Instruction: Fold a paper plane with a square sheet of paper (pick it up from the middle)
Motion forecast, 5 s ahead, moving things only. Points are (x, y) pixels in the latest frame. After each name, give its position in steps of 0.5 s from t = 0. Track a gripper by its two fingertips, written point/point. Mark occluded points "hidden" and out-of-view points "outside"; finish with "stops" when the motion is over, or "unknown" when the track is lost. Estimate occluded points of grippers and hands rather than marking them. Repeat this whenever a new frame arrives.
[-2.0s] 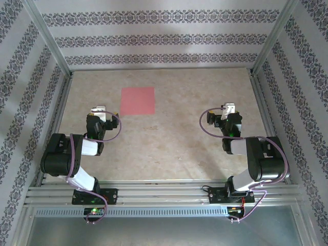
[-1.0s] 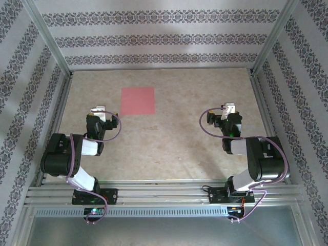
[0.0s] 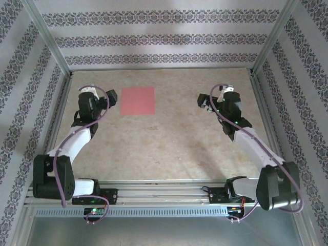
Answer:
pink square paper sheet: (137, 100) (137, 100) (138, 101) (151, 131) (157, 140) (158, 142) (158, 142) (158, 142) (158, 141) (164, 135) (164, 135)
robot's left gripper: (96, 97)/(112, 92) (128, 100)/(140, 95) (138, 106)/(149, 101) (151, 135)/(161, 130) (153, 137)/(166, 131) (150, 138)/(168, 137) (152, 141)/(168, 143) (152, 142)/(167, 144) (154, 143)/(162, 144) (162, 132)/(167, 130) (158, 137)/(164, 135)
robot's right gripper: (202, 96)/(218, 99) (177, 107)/(191, 111) (176, 107)/(190, 111) (180, 111)/(192, 116) (178, 131)/(187, 135) (178, 134)/(187, 139) (191, 133)/(200, 138) (191, 133)/(200, 138) (191, 133)/(200, 138) (185, 126)/(192, 131) (174, 133)/(179, 136)

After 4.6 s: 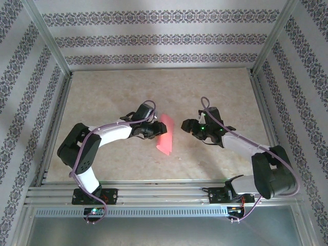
robot's left gripper: (161, 134)/(166, 132) (158, 138)/(163, 136) (157, 138)/(161, 137) (157, 138)/(161, 137) (156, 138)/(161, 138) (156, 138)/(161, 138) (156, 138)/(161, 137) (147, 126)/(154, 124) (157, 135)/(160, 134) (150, 135)/(154, 134) (158, 138)/(161, 137)
robot's right gripper: (182, 127)/(189, 131) (174, 135)/(178, 137) (172, 133)/(174, 134) (172, 132)/(174, 134) (168, 134)/(168, 134) (168, 137)/(168, 137) stops

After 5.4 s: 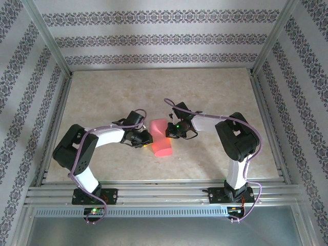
robot's left gripper: (149, 144)/(152, 143) (154, 140)/(157, 139) (149, 151)/(152, 150) (157, 148)/(159, 147) (147, 158)/(150, 157) (154, 131)/(156, 131) (150, 131)/(152, 130) (150, 122)/(152, 121) (154, 127)/(156, 126) (144, 119)/(145, 118) (154, 133)/(156, 133)

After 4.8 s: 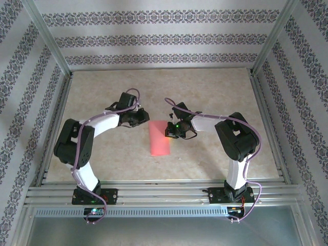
robot's left gripper: (147, 120)/(149, 119) (154, 142)/(156, 141) (151, 145)/(152, 145) (151, 145)/(153, 144) (152, 145)/(153, 144) (157, 138)/(158, 138) (157, 144)/(159, 143) (152, 152)/(153, 151) (150, 151)/(151, 151) (157, 135)/(159, 134) (157, 135)/(159, 135)
robot's right gripper: (168, 137)/(168, 138) (168, 137)/(168, 138) (168, 137)/(168, 137) (167, 138)/(169, 138) (165, 133)/(166, 134) (164, 135)/(165, 135) (164, 135)/(164, 135) (164, 135)/(164, 135) (164, 134)/(165, 134) (175, 133)/(179, 135) (175, 134)/(179, 136)

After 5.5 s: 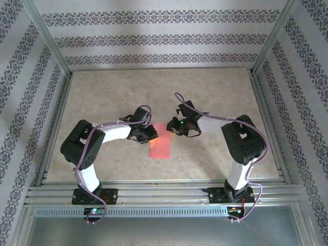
robot's left gripper: (154, 139)/(156, 138) (155, 136)/(158, 135) (155, 129)/(157, 128) (155, 131)/(157, 131) (155, 131)/(157, 131) (155, 131)/(157, 130) (156, 131)/(157, 130) (156, 131)/(157, 130) (156, 131)/(157, 130) (154, 131)/(157, 130) (157, 137)/(159, 136)
robot's right gripper: (167, 130)/(170, 131) (164, 133)/(166, 134) (165, 133)/(167, 134) (165, 132)/(167, 133) (173, 142)/(178, 144) (170, 149)/(175, 152) (168, 149)/(171, 151) (167, 144)/(171, 147) (169, 148)/(171, 149) (173, 151)/(173, 151) (174, 150)/(174, 150)

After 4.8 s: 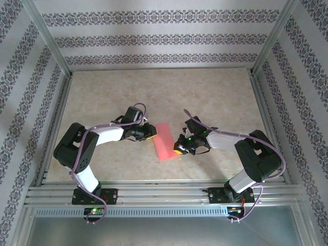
robot's left gripper: (154, 135)/(157, 134) (157, 141)/(159, 140) (158, 141)/(159, 140) (157, 141)/(159, 140) (157, 141)/(159, 140) (157, 141)/(159, 140) (157, 141)/(159, 140) (157, 141)/(159, 140) (157, 141)/(159, 140) (151, 137)/(153, 136) (146, 135)/(148, 135)
robot's right gripper: (174, 151)/(174, 151) (174, 150)/(174, 150) (169, 146)/(169, 146) (163, 144)/(163, 144) (162, 145)/(162, 145) (162, 144)/(162, 144) (162, 145)/(162, 145) (162, 144)/(162, 144) (162, 144)/(162, 144) (160, 143)/(163, 145) (157, 142)/(163, 145)

